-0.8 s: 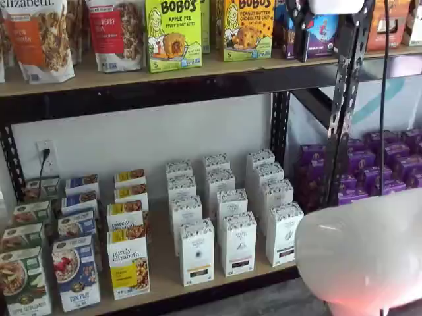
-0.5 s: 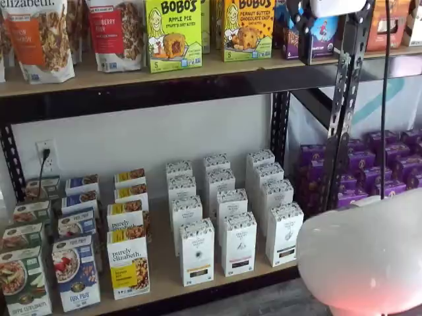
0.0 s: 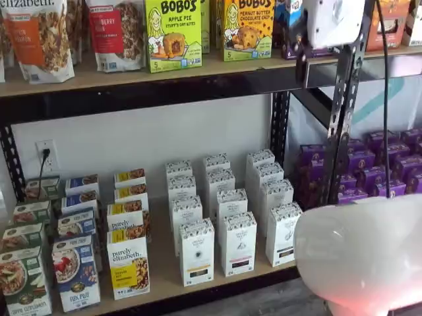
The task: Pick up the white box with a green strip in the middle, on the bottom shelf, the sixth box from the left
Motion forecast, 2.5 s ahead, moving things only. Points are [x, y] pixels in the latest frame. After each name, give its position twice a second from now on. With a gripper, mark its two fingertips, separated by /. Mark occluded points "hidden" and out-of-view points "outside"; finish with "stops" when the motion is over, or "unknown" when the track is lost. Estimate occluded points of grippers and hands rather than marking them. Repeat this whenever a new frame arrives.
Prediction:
black two-finger gripper: [303, 88]/[346, 85] [293, 136]/[336, 132] [294, 169]/[334, 164] [293, 195]/[331, 188] [289, 210]/[327, 204] [286, 226]/[322, 219]

